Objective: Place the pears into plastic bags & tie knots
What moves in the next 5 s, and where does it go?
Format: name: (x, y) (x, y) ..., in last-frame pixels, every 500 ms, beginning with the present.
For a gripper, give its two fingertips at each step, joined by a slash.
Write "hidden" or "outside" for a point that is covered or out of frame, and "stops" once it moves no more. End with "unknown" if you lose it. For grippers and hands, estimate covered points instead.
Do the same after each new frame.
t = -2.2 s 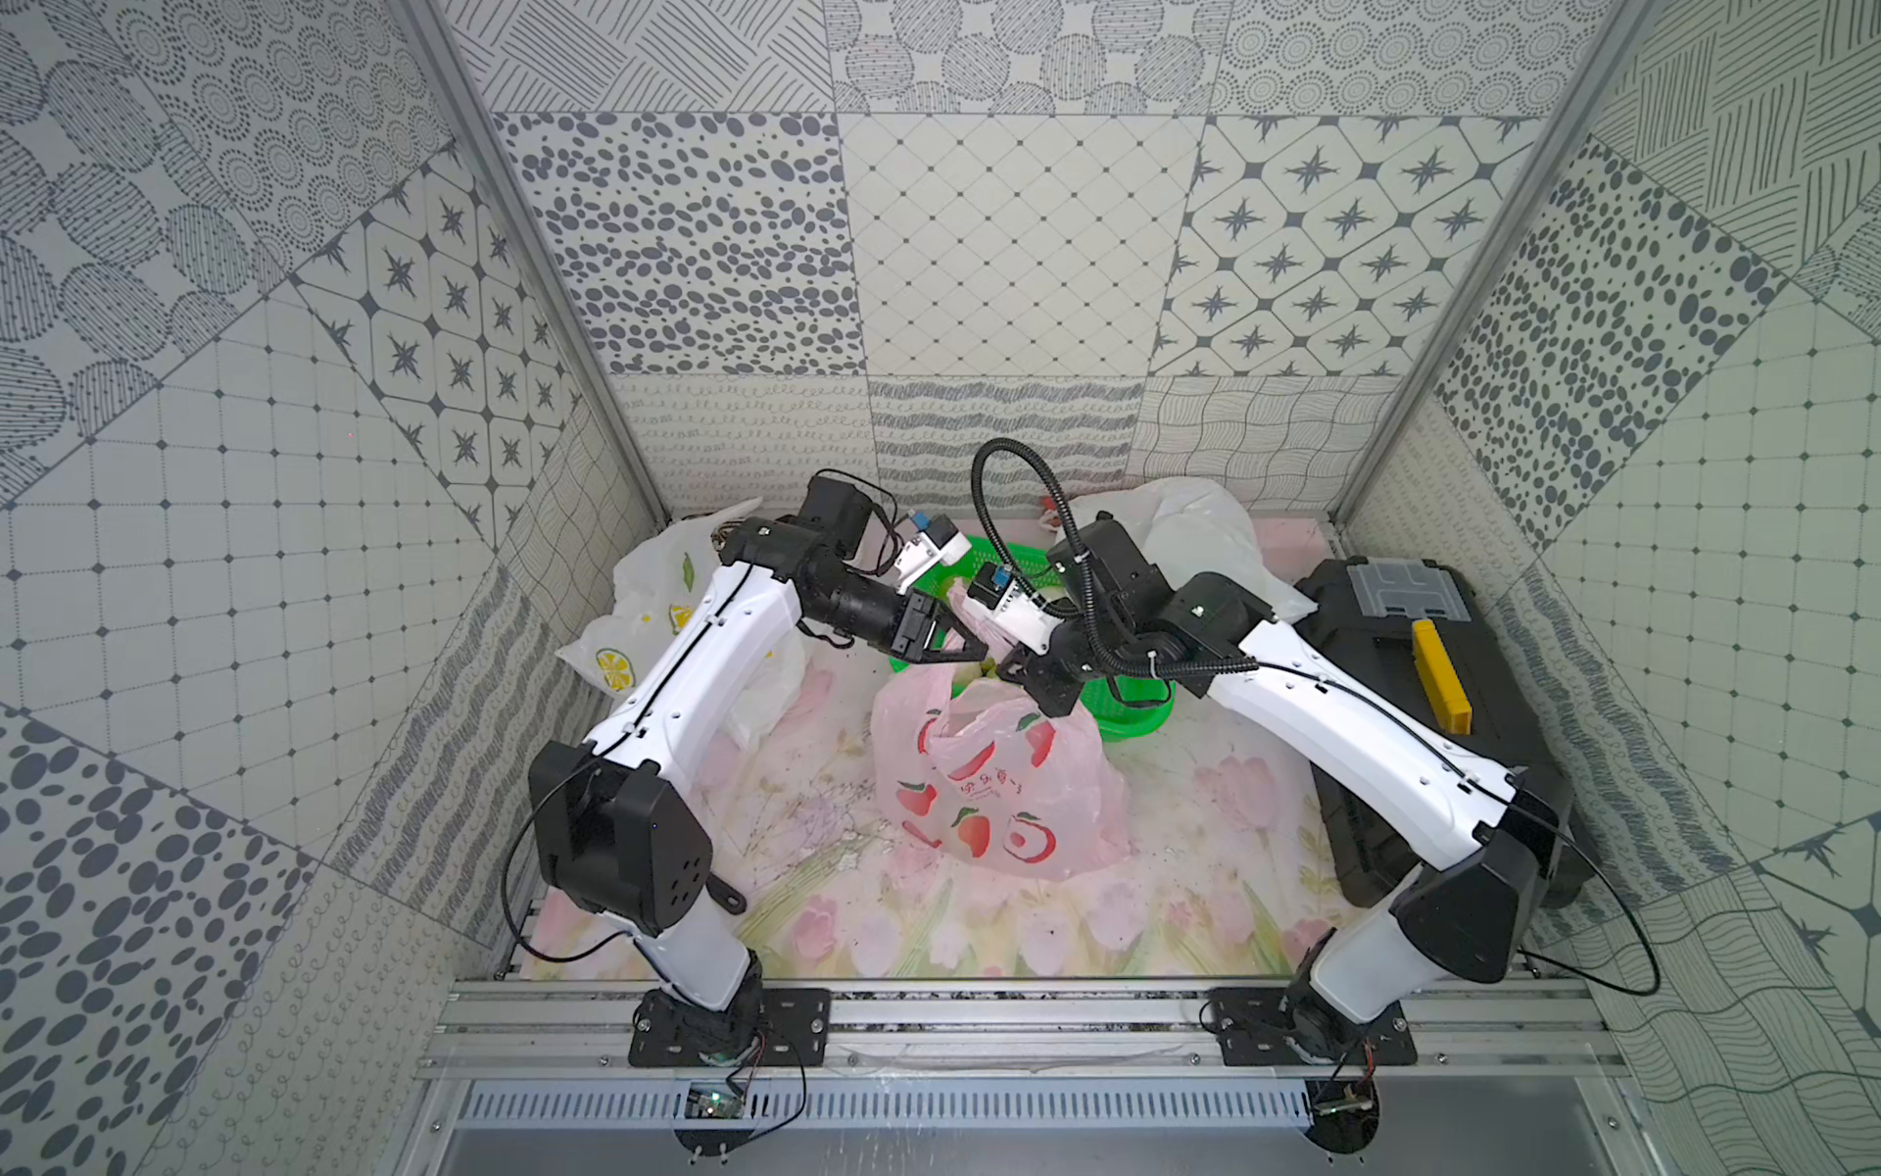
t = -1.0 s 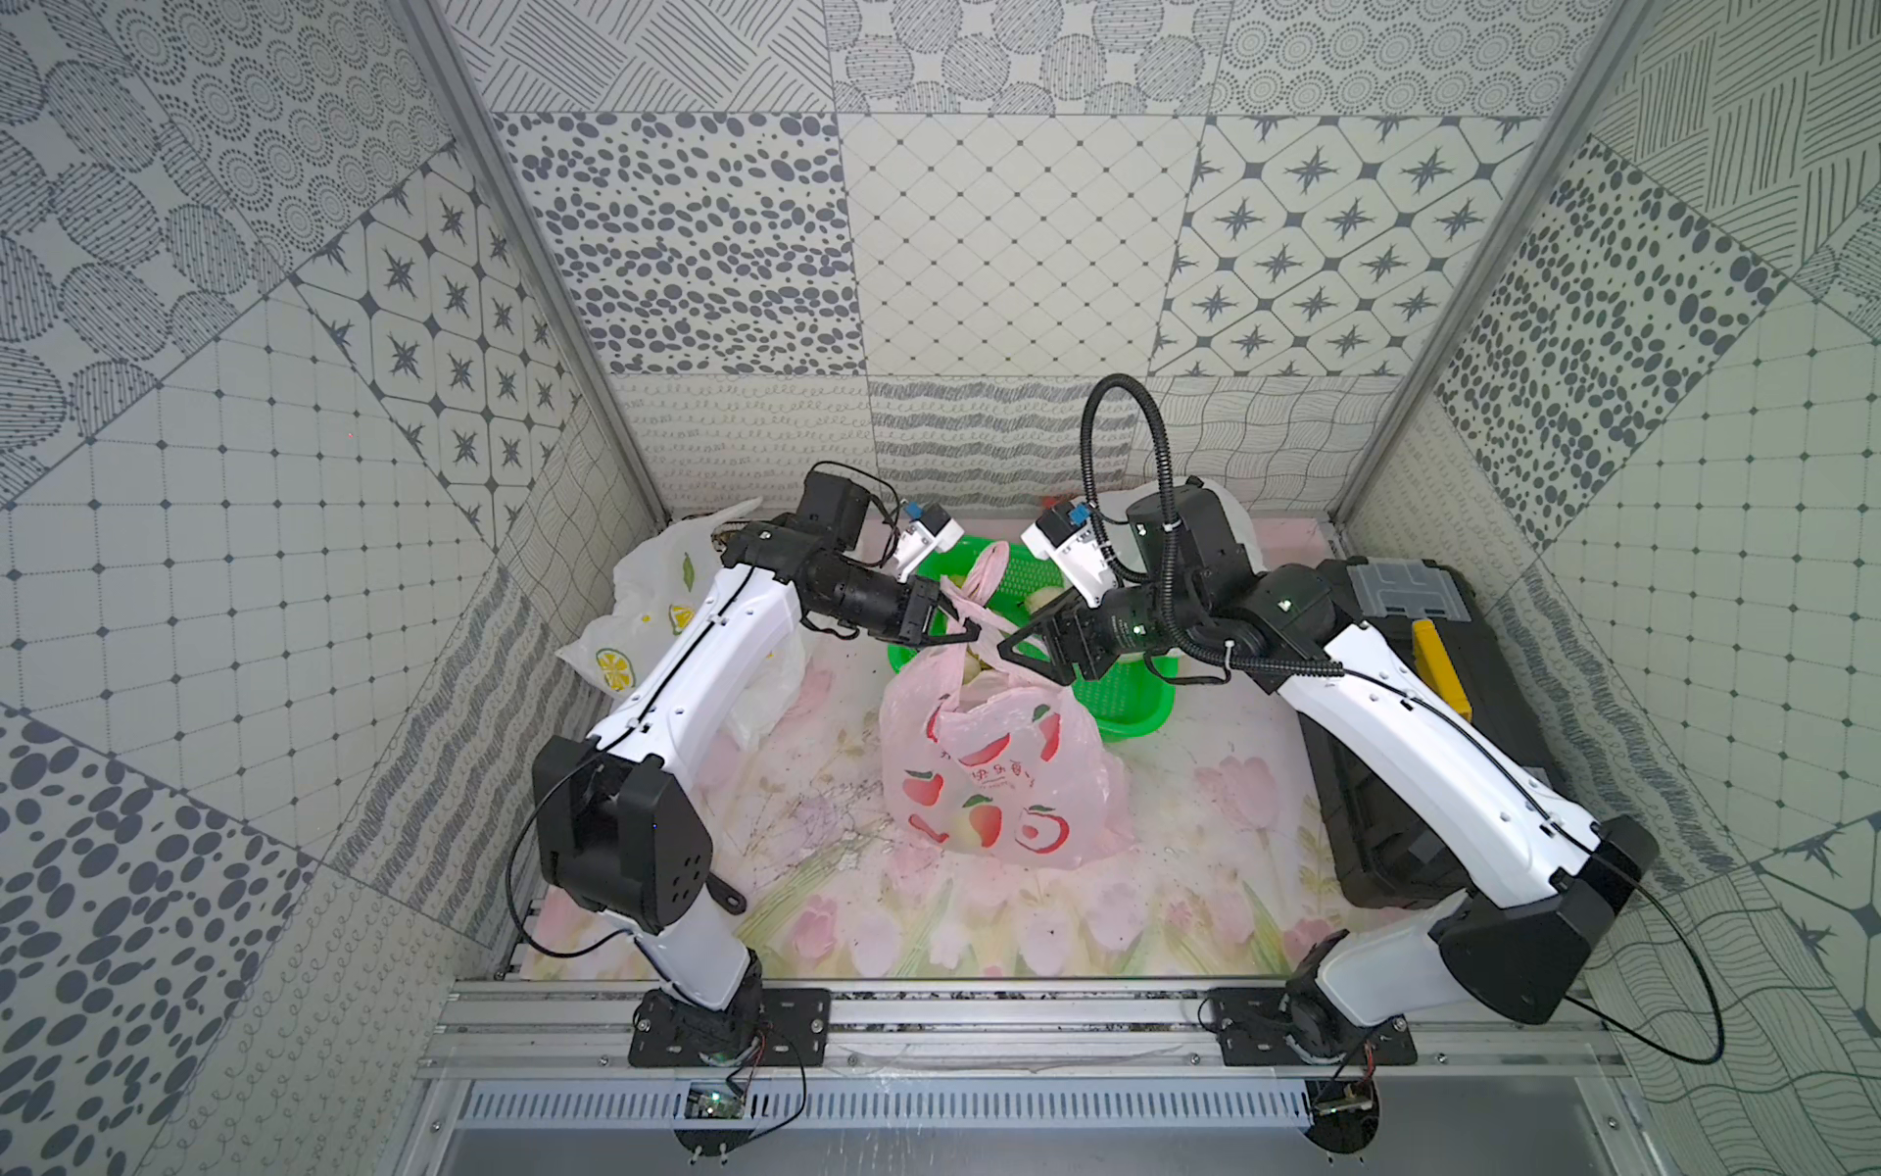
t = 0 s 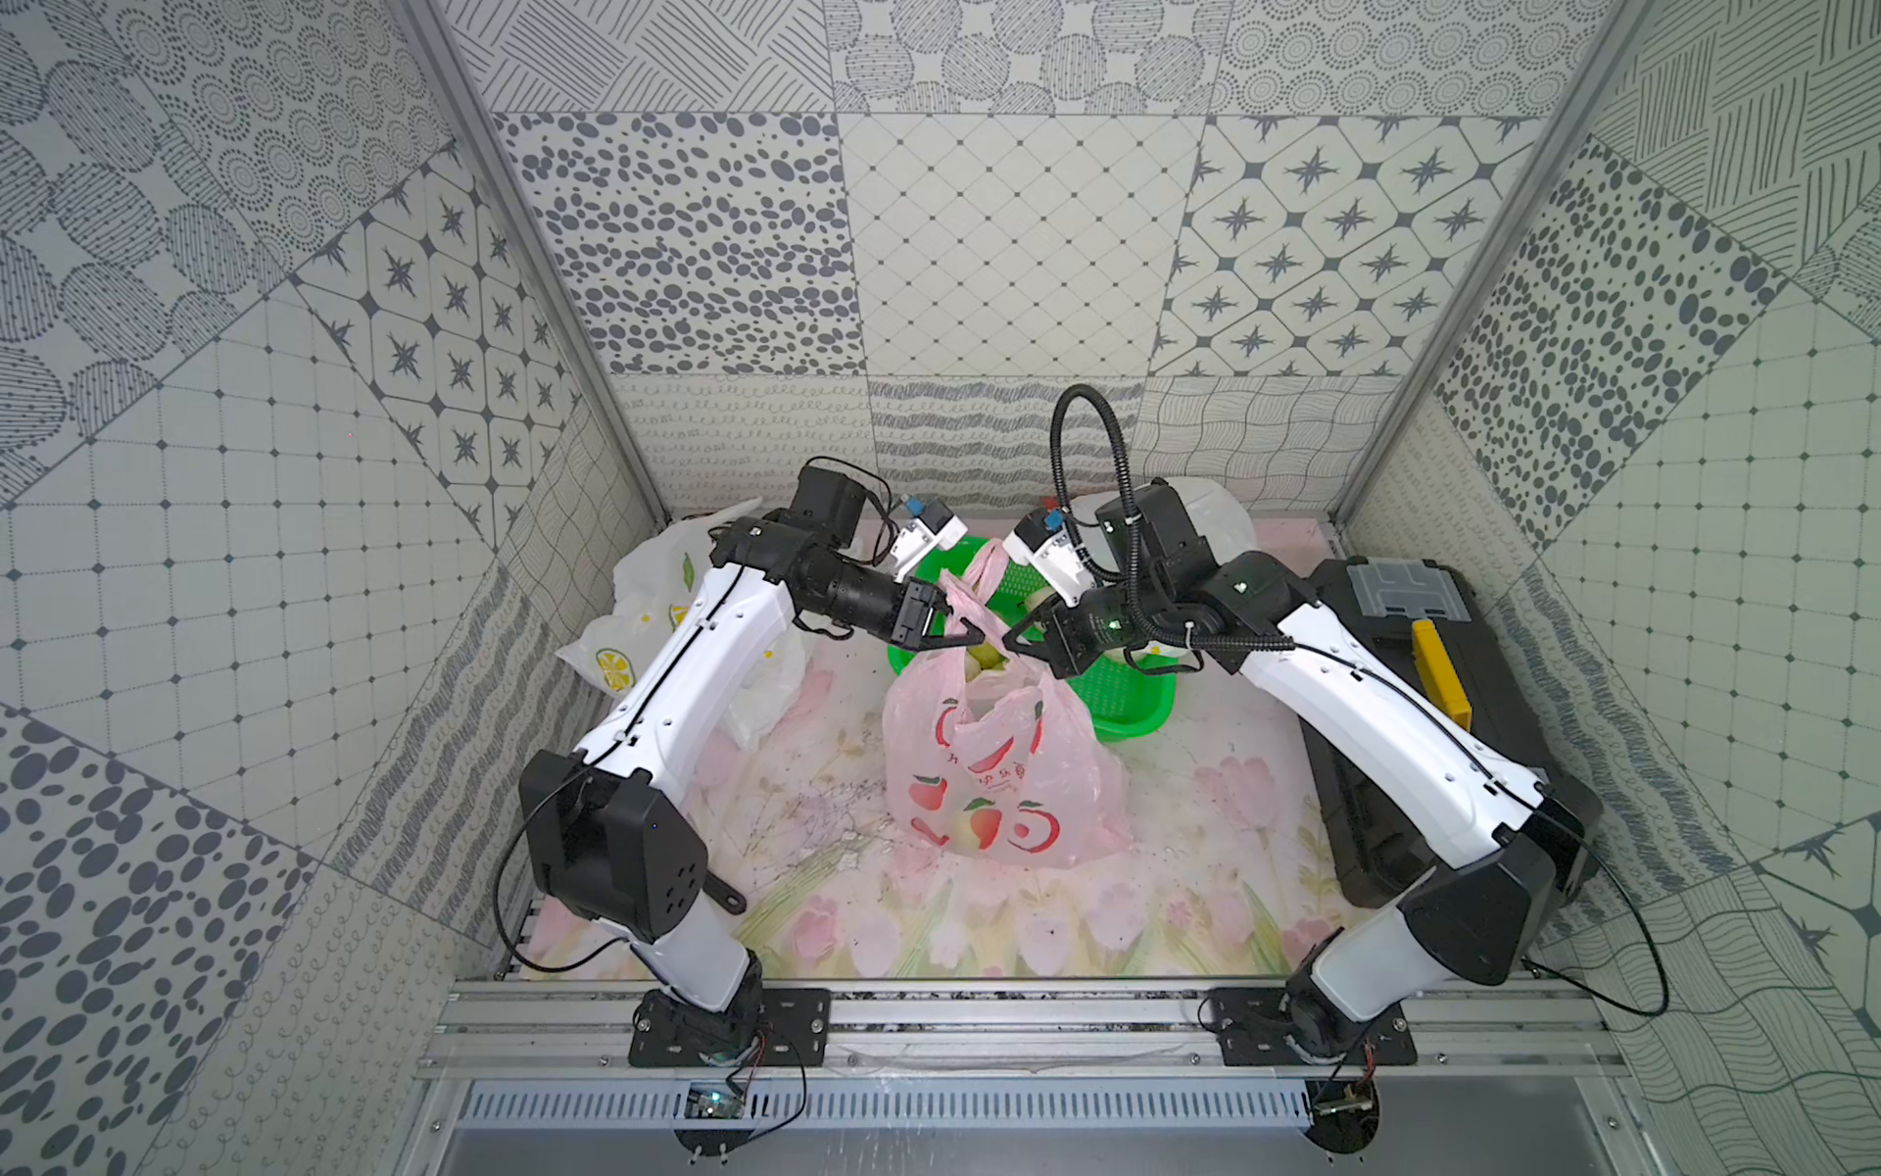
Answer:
robot's right gripper: (1004, 645)/(1004, 645) (1001, 639)/(1001, 639) (984, 654)/(984, 654) (986, 660)/(990, 656) (997, 662)/(1042, 620) (1007, 642)/(1058, 599) (983, 655)/(1032, 617) (988, 643)/(994, 637) (990, 656)/(990, 655) stops

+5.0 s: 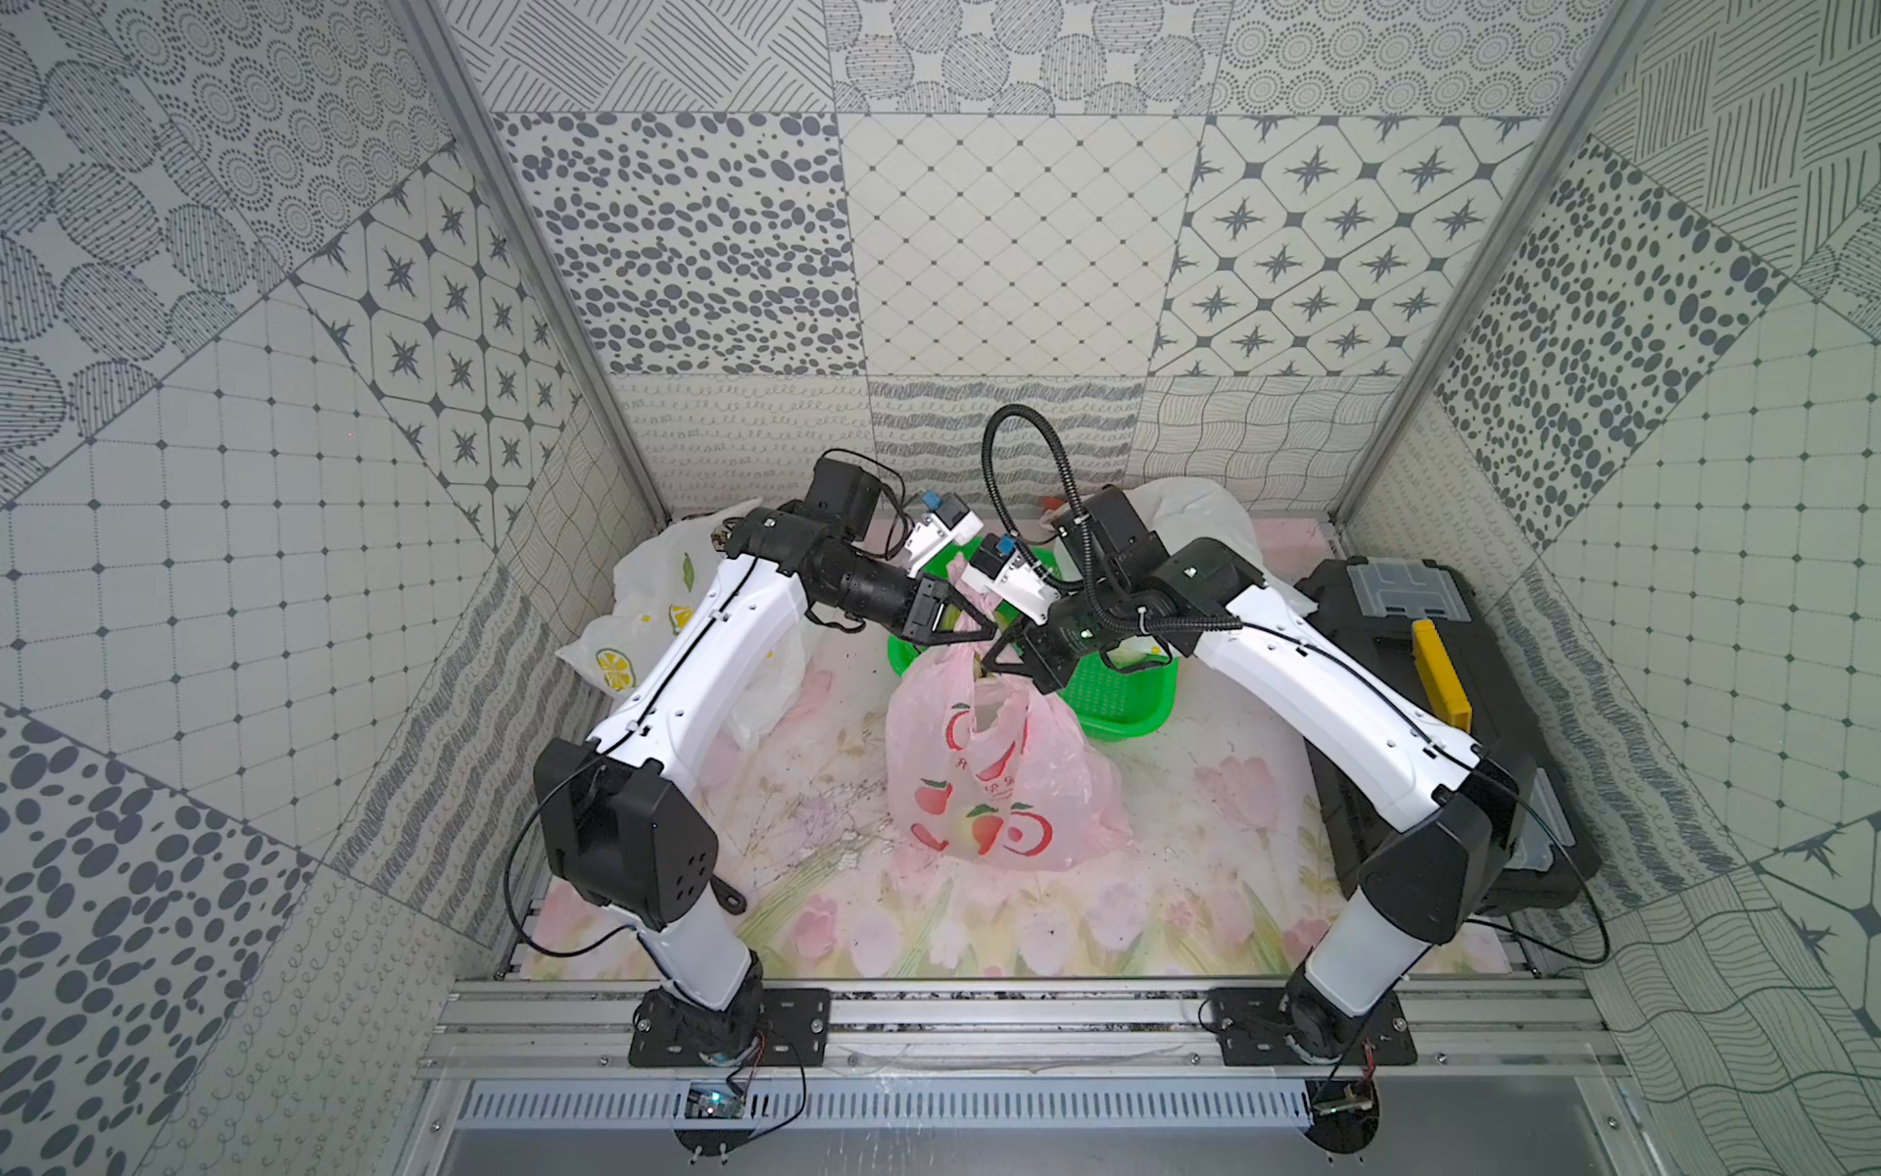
robot's left gripper: (990, 632)/(994, 634) (987, 629)/(987, 629) (986, 630)/(987, 630) (981, 633)/(981, 633) (971, 630)/(971, 630) (963, 643)/(968, 643) (968, 652)/(978, 655) (982, 664)/(991, 665) (990, 672)/(1001, 676) (992, 686)/(995, 687) (984, 672)/(984, 672)
robot's right gripper: (986, 666)/(987, 665) (1027, 566)/(1058, 568) (990, 546)/(1006, 552) (986, 548)/(987, 549) (956, 651)/(957, 651) (947, 677)/(947, 677) (958, 698)/(958, 697) (951, 715)/(951, 715) (957, 719)/(958, 718) (959, 720)/(959, 719) (1012, 664)/(1025, 643)

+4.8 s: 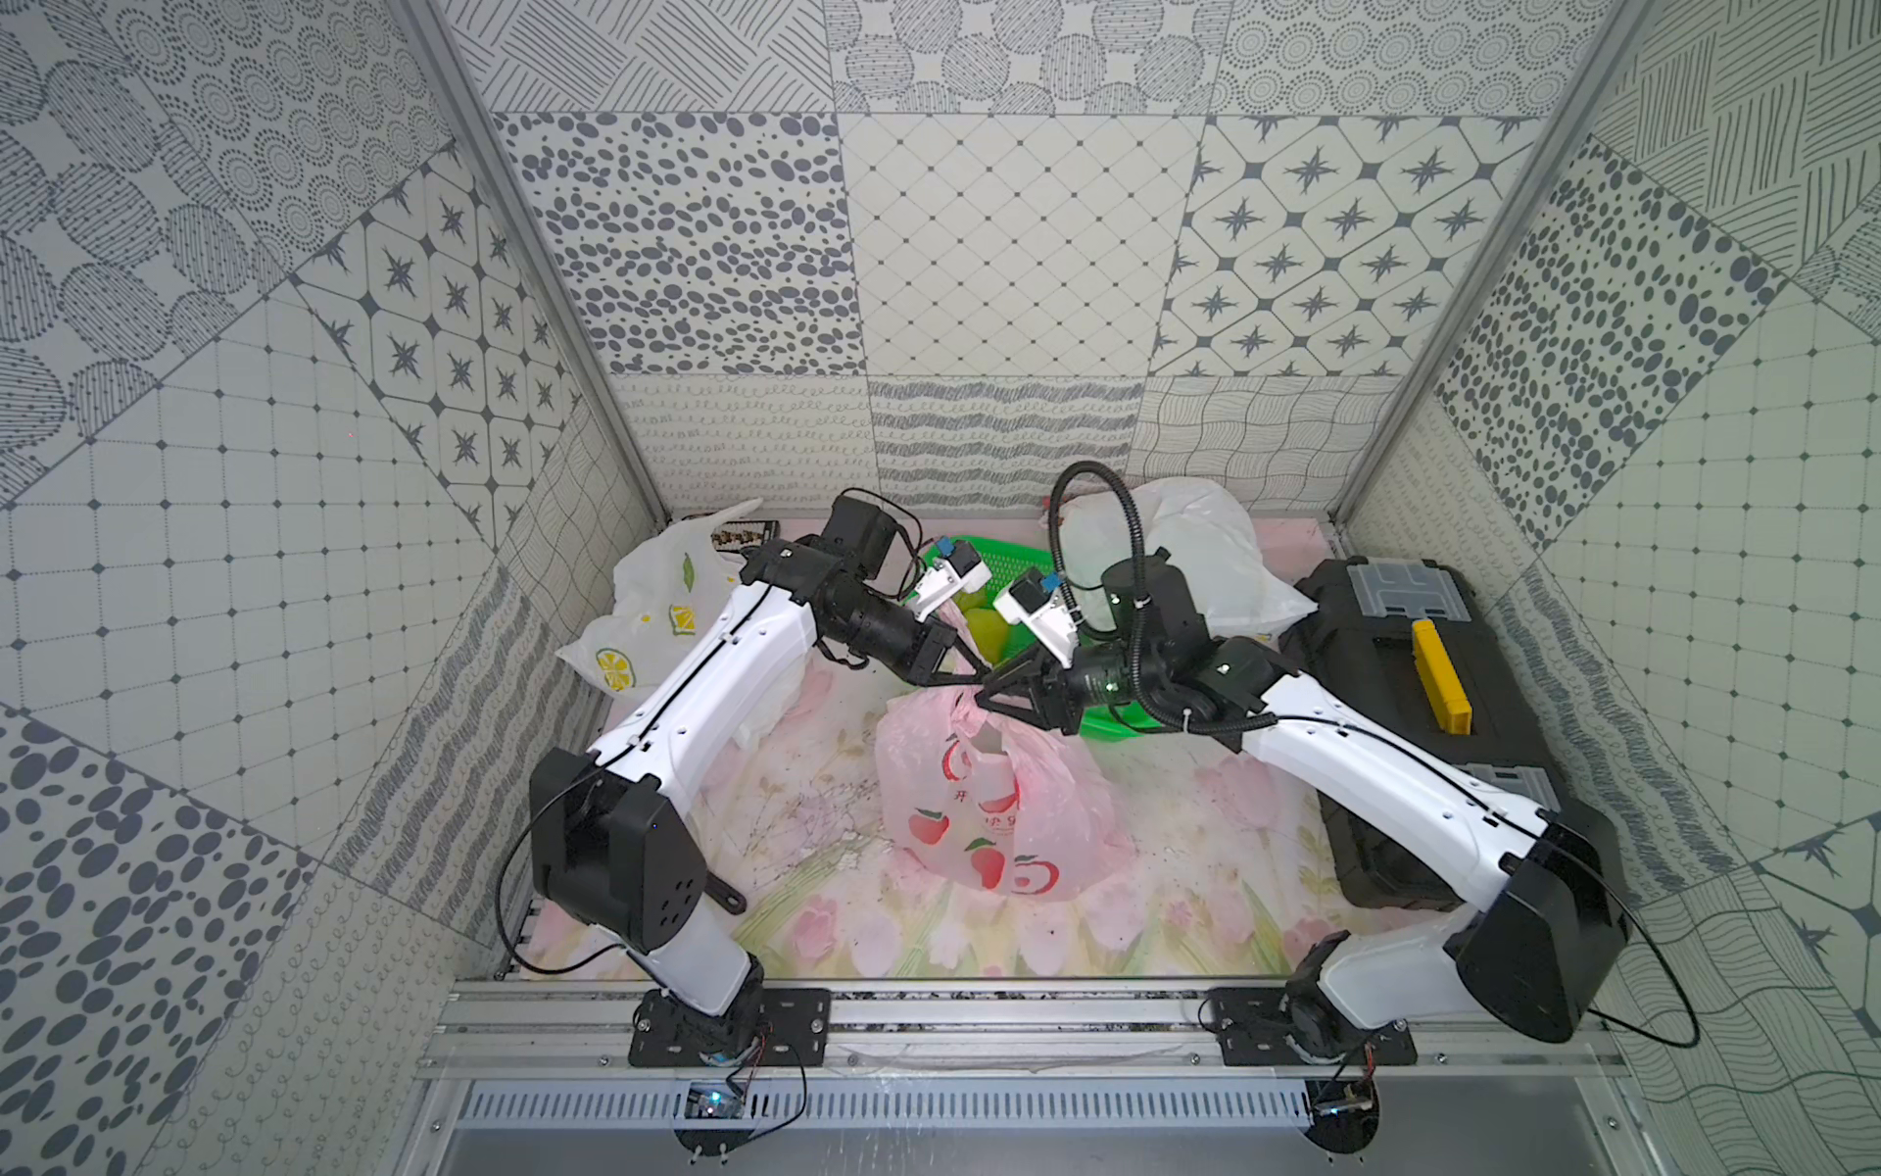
pink strawberry-print plastic bag: (996, 785) (998, 776) (999, 773) (998, 775) (981, 764) (973, 751) (968, 734) (966, 729) (949, 726) stops
robot's left gripper: (986, 678)/(986, 678) (986, 661)/(986, 662) (988, 658)/(988, 658) (969, 662)/(981, 672) (960, 691)/(973, 702) (953, 680)/(971, 696) (907, 631)/(929, 637) (928, 654)/(944, 654) (925, 625)/(942, 625) stops
robot's right gripper: (978, 699)/(986, 685) (987, 685)/(1007, 651) (975, 687)/(984, 671) (977, 678)/(978, 678) (944, 625)/(945, 625) (949, 615)/(949, 615) (950, 608)/(950, 608) (937, 608)/(937, 607) (929, 608)/(929, 608) (930, 608)/(930, 608) (950, 614)/(962, 610)

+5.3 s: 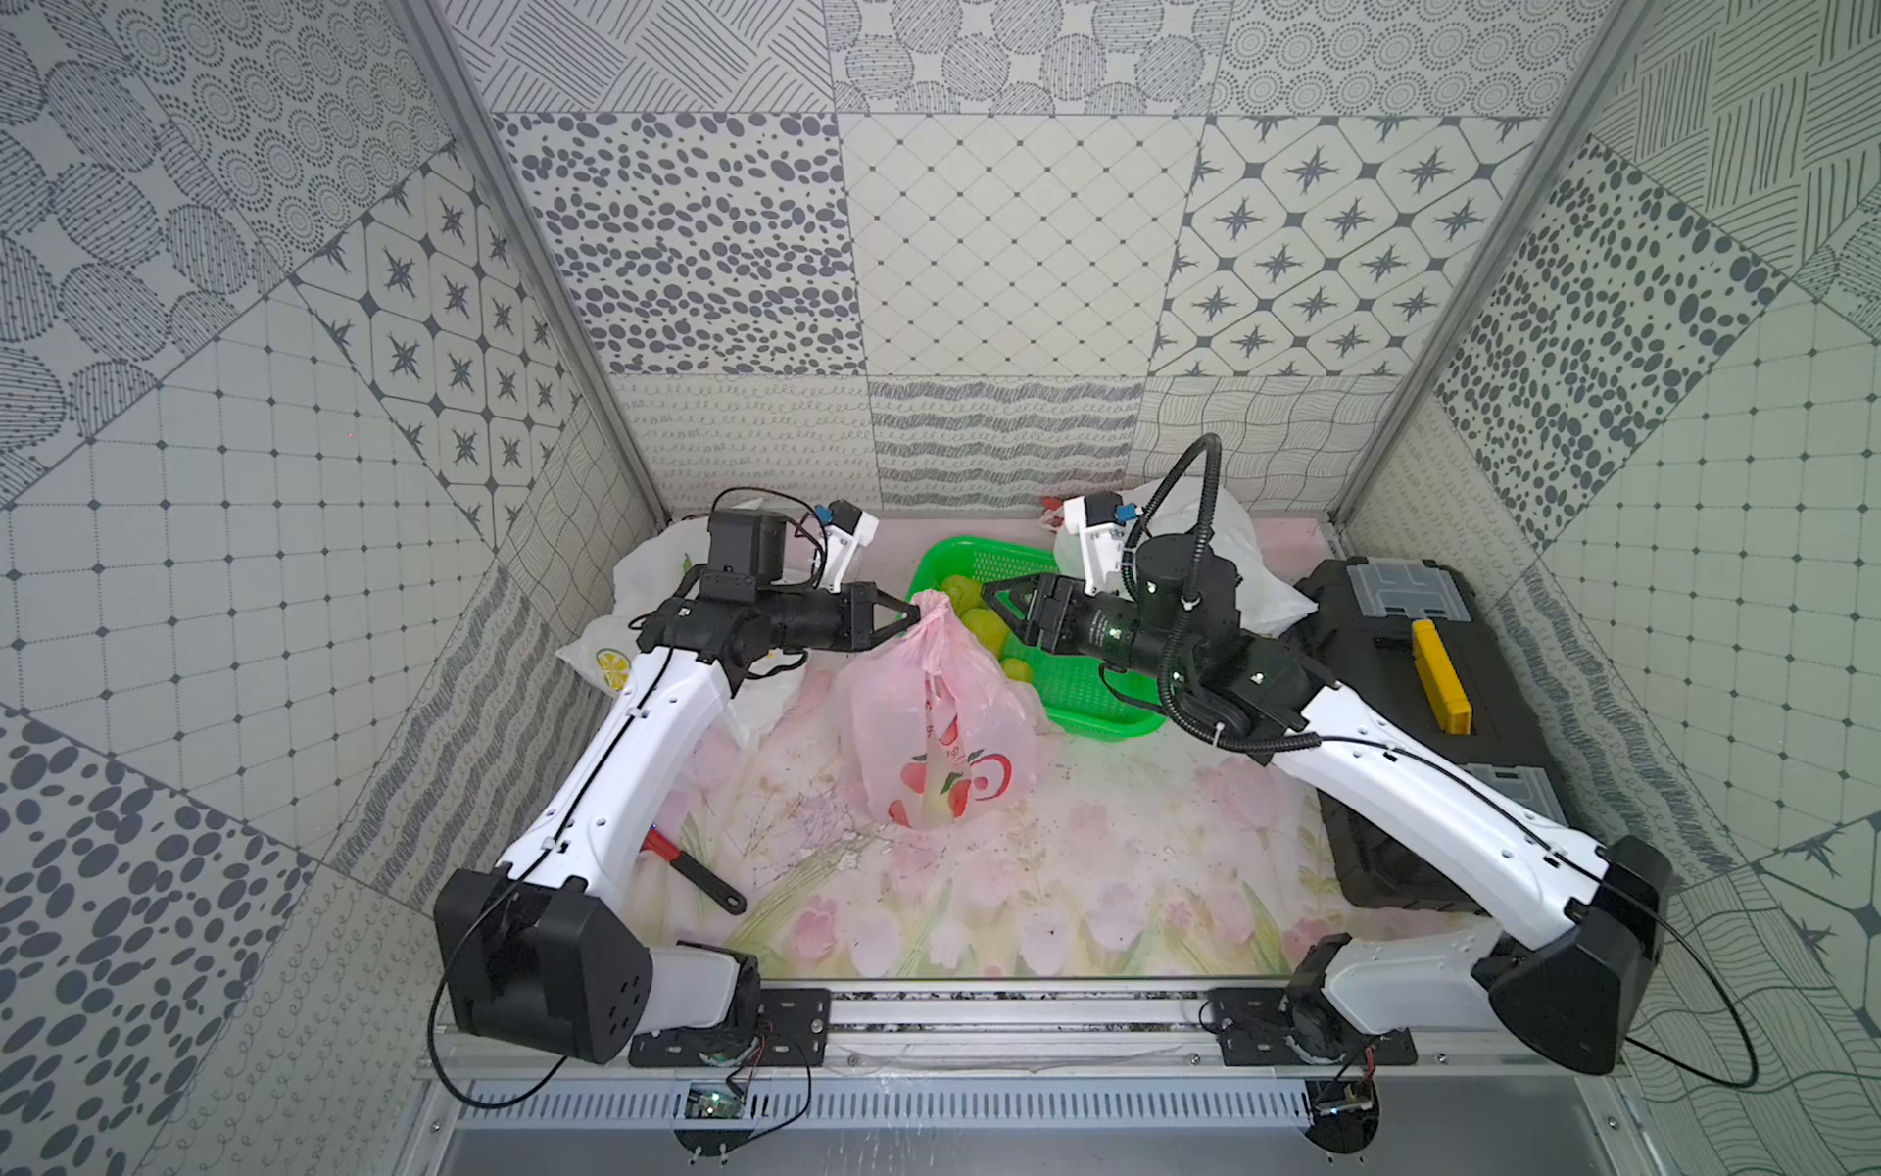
pink strawberry-print plastic bag: (937, 717) (937, 717) (943, 726) (966, 757) (973, 787) (958, 795) (950, 800) (936, 801) (841, 771) (707, 726) (680, 718)
white lemon-print plastic bag: (688, 626) (688, 626) (688, 626) (688, 626) (688, 626) (688, 626) (688, 626) (690, 618) (694, 566) (696, 503) (760, 532)
robot's left gripper: (918, 615)/(918, 615) (916, 611)/(916, 611) (906, 614)/(906, 614) (844, 670)/(845, 670) (828, 720)/(828, 720) (763, 668)/(803, 657) (749, 662)/(799, 648) (783, 666)/(786, 666) (727, 550)/(727, 550) (677, 473)/(677, 473) (760, 460)/(761, 460)
robot's right gripper: (981, 593)/(1007, 596) (931, 662)/(964, 665) (949, 664)/(950, 665) (1058, 706)/(1058, 707) (1115, 759)/(1115, 759) (1019, 740)/(1083, 719) (954, 772)/(1004, 738) (960, 766)/(965, 763) (866, 750)/(866, 750) (711, 673)/(737, 664) (855, 637)/(894, 639)

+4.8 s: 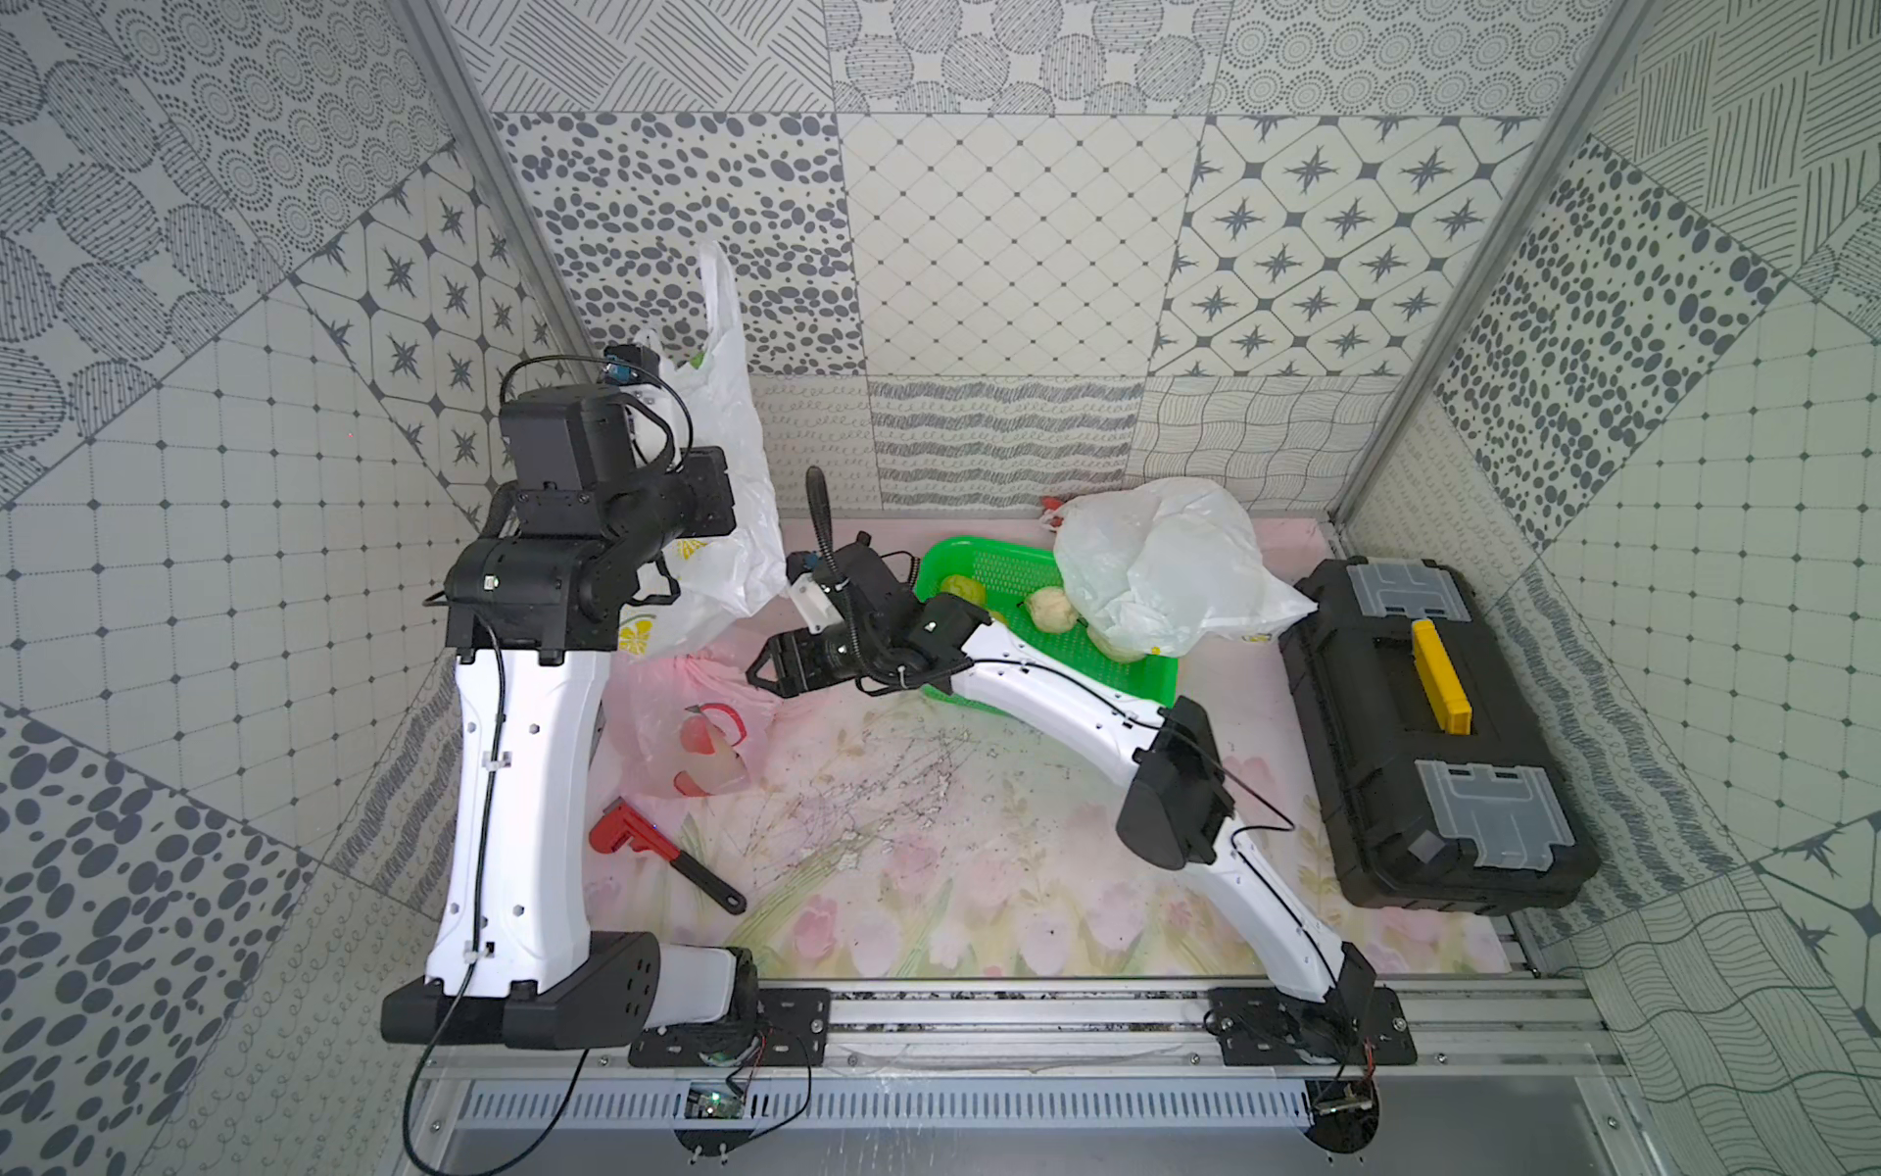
white lemon-print plastic bag: (700, 500) (849, 579) (929, 685) (918, 696) (923, 696) (935, 685) (937, 685) (925, 674) (905, 650) stops
robot's left gripper: (715, 465)/(715, 465) (896, 524)/(896, 524) (993, 652)/(1027, 667) (933, 626)/(968, 635) (858, 585)/(905, 583) (789, 581)/(845, 573) (781, 595)/(829, 584) (805, 565)/(805, 565) (801, 536)/(802, 536) (804, 551)/(804, 551) (824, 564)/(824, 564)
robot's right gripper: (751, 672)/(790, 662) (996, 604)/(1034, 624) (1046, 655)/(1088, 687) (1034, 661)/(1070, 692) (997, 633)/(997, 633) (992, 623)/(992, 622) (979, 635)/(979, 635) (1085, 623)/(1107, 629) (1055, 619)/(1098, 633) (1010, 587)/(1066, 589) (1016, 613)/(1059, 607)

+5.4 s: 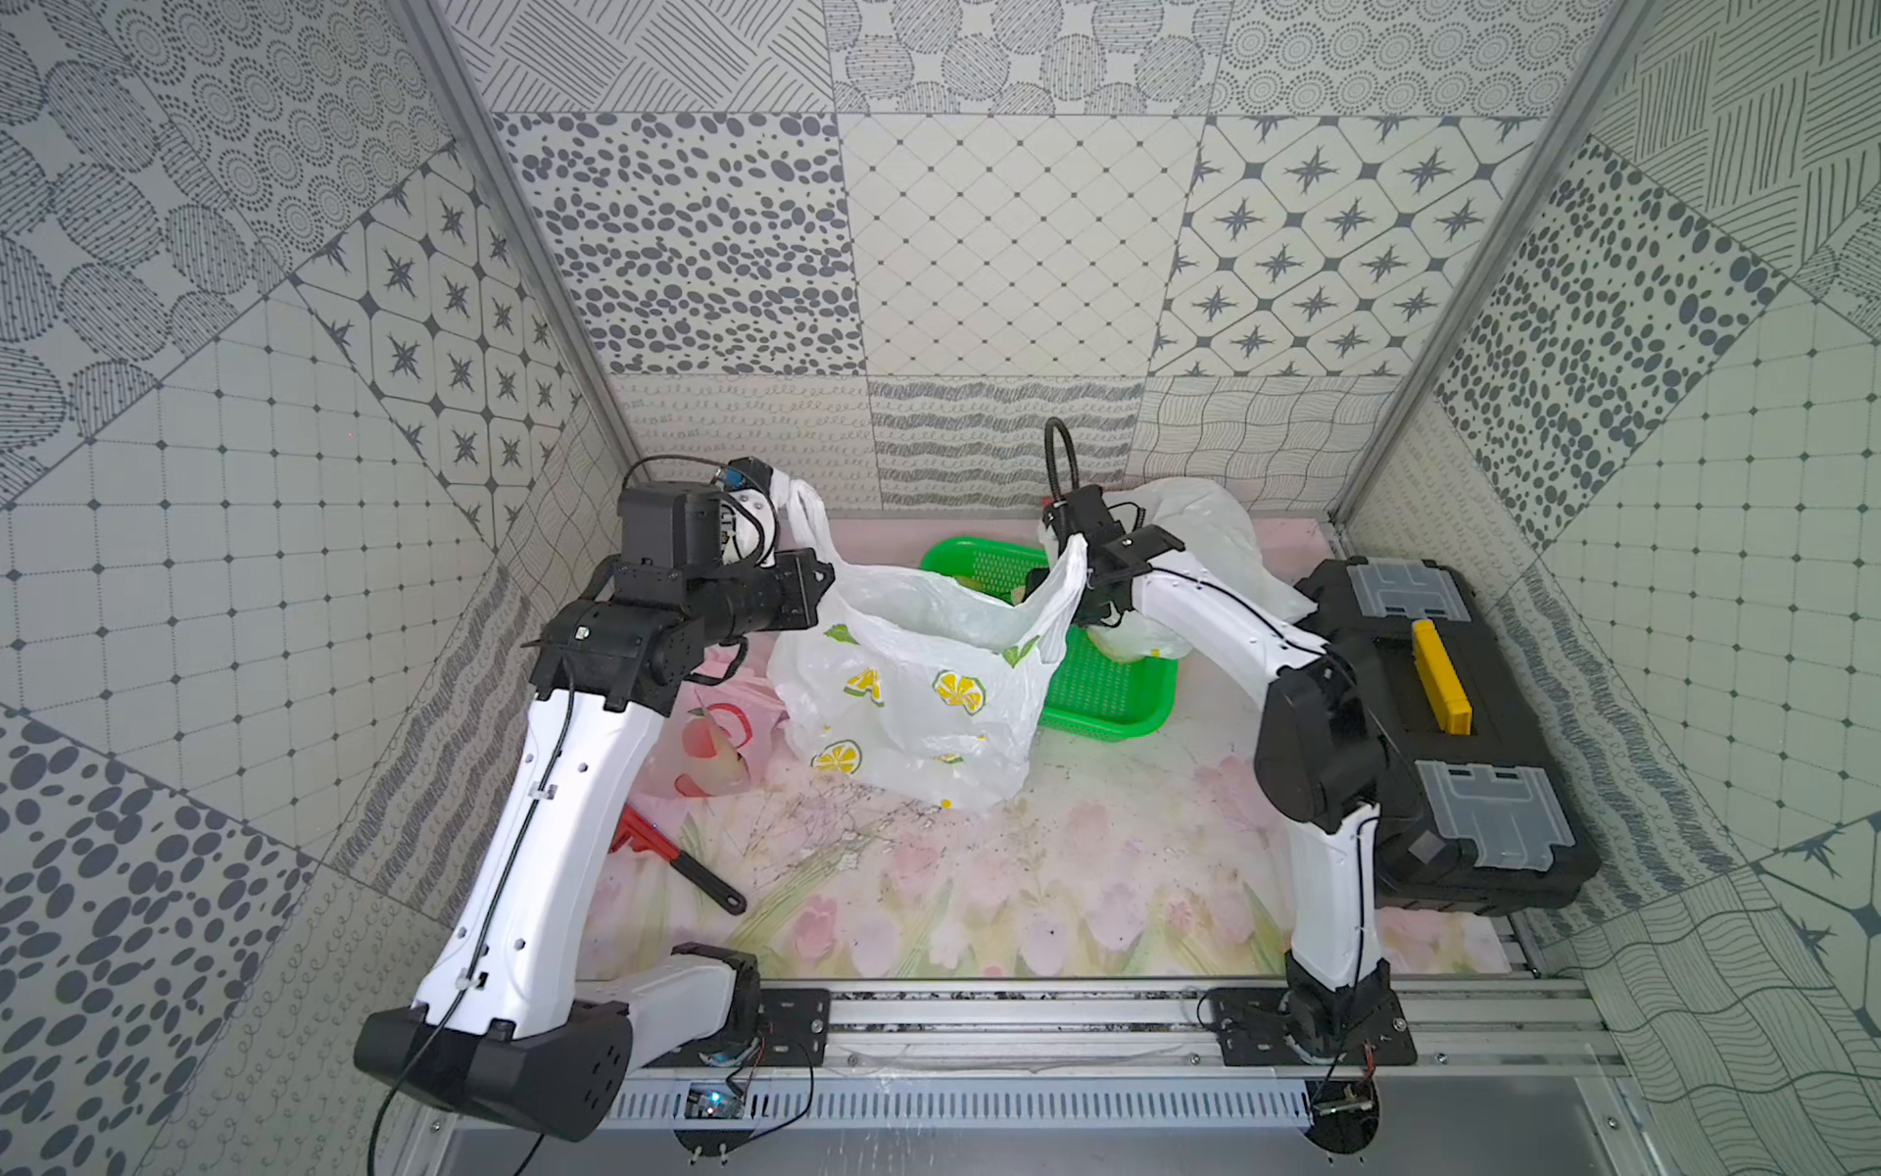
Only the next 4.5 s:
white lemon-print plastic bag: (911, 667) (940, 693) (938, 714) (911, 761) (914, 788) (893, 771) (871, 753) (865, 747) (864, 744) (880, 738)
yellow-green pear: hidden hidden hidden hidden (1017, 685) (1017, 685) (1017, 685) (1026, 687) (1092, 650) (983, 633)
robot's left gripper: (831, 574)/(831, 573) (860, 579)/(860, 579) (891, 580)/(892, 580) (917, 605)/(917, 605) (888, 636)/(889, 636) (827, 623)/(828, 623) (774, 616)/(775, 616) (775, 617)/(775, 617) (793, 616)/(793, 616) (830, 599)/(830, 599)
robot's right gripper: (1026, 608)/(1055, 607) (1077, 517)/(1112, 519) (946, 661)/(978, 661) (947, 733)/(990, 733) (958, 650)/(1009, 647) (1124, 582)/(1129, 584) (991, 659)/(1037, 661) (1000, 674)/(1030, 671) (1078, 621)/(1100, 625) (987, 579)/(1004, 584)

